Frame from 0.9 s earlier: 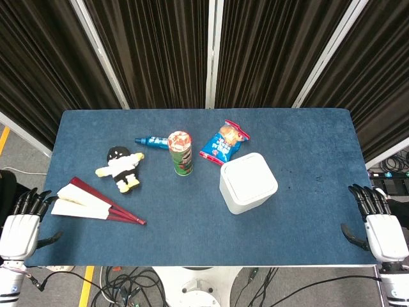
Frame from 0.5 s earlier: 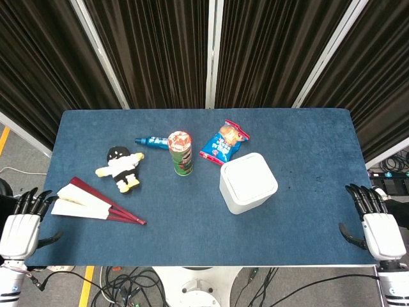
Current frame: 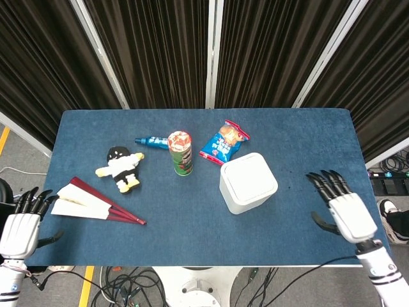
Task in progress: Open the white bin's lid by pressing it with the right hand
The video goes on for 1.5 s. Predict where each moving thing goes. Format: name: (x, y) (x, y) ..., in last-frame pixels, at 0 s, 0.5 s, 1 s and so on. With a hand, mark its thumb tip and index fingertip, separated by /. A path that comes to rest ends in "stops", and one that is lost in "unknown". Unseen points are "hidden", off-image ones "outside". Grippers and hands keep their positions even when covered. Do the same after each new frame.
right hand: (313, 212)/(306, 175) (271, 209)/(258, 188) (274, 198)/(263, 168) (298, 201)/(293, 165)

